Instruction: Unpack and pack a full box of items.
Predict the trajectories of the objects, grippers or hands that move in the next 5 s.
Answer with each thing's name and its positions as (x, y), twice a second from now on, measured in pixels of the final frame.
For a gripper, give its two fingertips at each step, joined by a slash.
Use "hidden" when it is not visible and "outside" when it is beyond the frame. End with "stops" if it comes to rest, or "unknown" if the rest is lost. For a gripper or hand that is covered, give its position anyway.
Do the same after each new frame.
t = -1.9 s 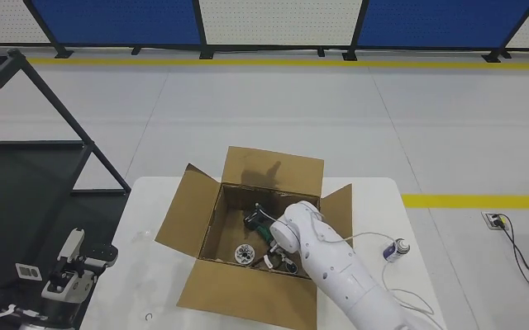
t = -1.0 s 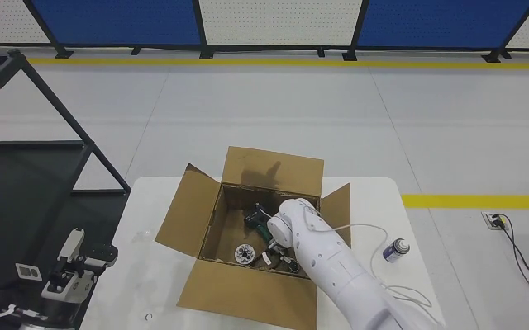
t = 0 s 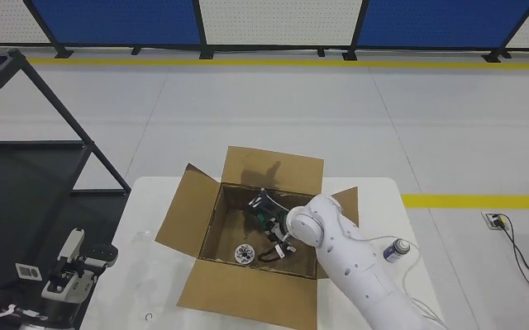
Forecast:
green-handled ratchet wrench: (272, 228) (274, 225) (282, 216) (290, 206) (320, 207) (356, 211) (403, 237) (403, 270) (395, 287) (382, 293) (376, 294)
robot's right gripper: (268, 232)/(269, 231) (272, 231)/(273, 230) (265, 224)/(266, 223) (281, 213)/(282, 211) (286, 210)/(287, 208) (326, 210)/(328, 208) (393, 240)/(395, 239) (397, 286)/(399, 285) (393, 288)/(395, 287) (378, 296)/(379, 296) (376, 290)/(377, 290)

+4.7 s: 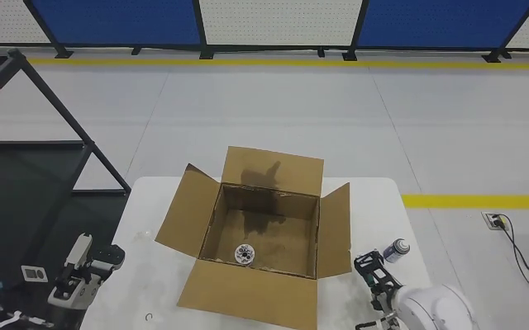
robot's left gripper: (115, 248)/(83, 236) (115, 248)/(83, 236) (115, 248)/(83, 236) (115, 248)/(83, 236) (109, 251)/(74, 240) (111, 254)/(75, 244) (116, 251)/(86, 238) (109, 251)/(76, 238) (104, 250)/(67, 238) (111, 250)/(77, 239) (108, 252)/(72, 241)
robot's right gripper: (376, 295)/(377, 295) (376, 291)/(377, 291) (369, 293)/(379, 289) (362, 284)/(395, 272) (348, 256)/(405, 236) (323, 248)/(379, 219) (290, 253)/(340, 216) (231, 240)/(278, 206) (218, 253)/(262, 218) (217, 253)/(263, 230) (221, 248)/(268, 236)

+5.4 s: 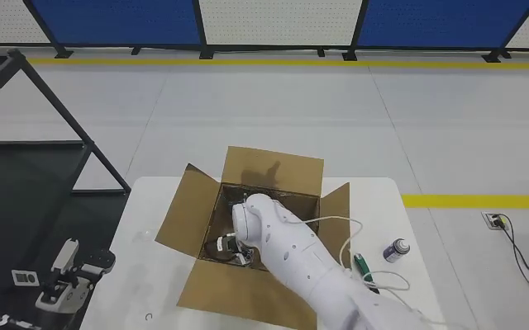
round silver metal part: (245, 254) (245, 254) (248, 251) hidden hidden (263, 233) (268, 239) (279, 233) (348, 216) (396, 236) (404, 252)
robot's left gripper: (106, 252)/(70, 241) (106, 253)/(70, 241) (109, 253)/(75, 241) (121, 255)/(93, 245) (126, 260)/(100, 251) (121, 262)/(93, 255) (122, 262)/(93, 255) (124, 260)/(95, 252) (129, 256)/(104, 247) stops
robot's right gripper: (223, 252)/(269, 243) (229, 255)/(265, 249) (237, 249)/(255, 247) (237, 233)/(255, 231) (236, 219)/(253, 218) (250, 230)/(269, 228) (256, 235)/(276, 233) (262, 228)/(282, 225) (345, 203)/(364, 206) (403, 236)/(418, 243) (404, 240)/(419, 247)

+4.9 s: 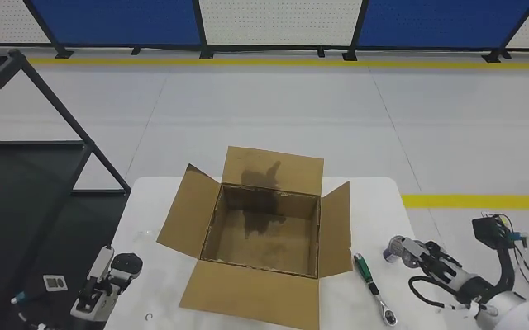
round silver metal part: (403, 250) (408, 262) (415, 285) (410, 286) (405, 287) (402, 288) stops
robot's left gripper: (132, 257)/(106, 249) (125, 254)/(94, 246) (128, 249)/(97, 239) (129, 249)/(100, 239) (127, 249)/(98, 239) (127, 249)/(98, 239) (127, 249)/(98, 239) (127, 249)/(98, 239) (127, 249)/(99, 238) stops
robot's right gripper: (404, 240)/(419, 247) (406, 253)/(425, 260) (408, 275)/(429, 284) (407, 279)/(428, 288) (399, 279)/(418, 288) (395, 280)/(414, 290) (385, 274)/(432, 299) (409, 265)/(462, 288) (409, 265)/(461, 288) (397, 280)/(446, 284) (397, 293)/(445, 291)

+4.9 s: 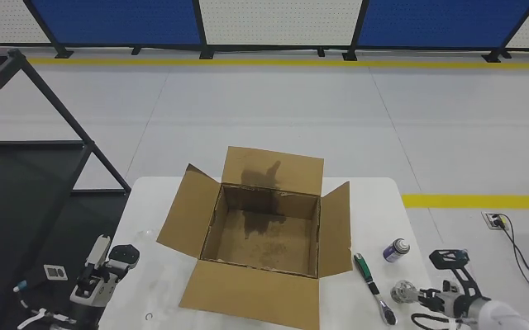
round silver metal part: (403, 292) (403, 292) (403, 291) (417, 275) (389, 257) (362, 240) (324, 224) (267, 220) (256, 221) hidden hidden
robot's right gripper: (402, 292)/(448, 290) (387, 292)/(436, 291) (385, 290)/(422, 290) (406, 272)/(427, 272) (389, 238)/(411, 234) (385, 234)/(408, 229) (315, 226)/(336, 213) (251, 221)/(270, 208) (246, 223)/(266, 210) (230, 227)/(247, 217) (238, 224)/(255, 218)

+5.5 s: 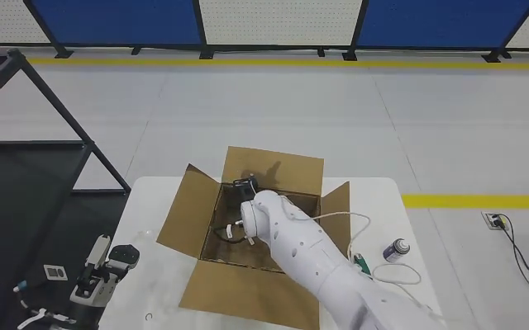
robot's right gripper: (243, 223)/(261, 219) (248, 227)/(265, 225) (232, 223)/(275, 218) (217, 200)/(261, 192) (225, 220)/(274, 206) (227, 229)/(278, 211) (250, 232)/(306, 206) (320, 246)/(371, 229) (361, 286)/(408, 271) (361, 287)/(408, 272) (358, 297)/(401, 274)

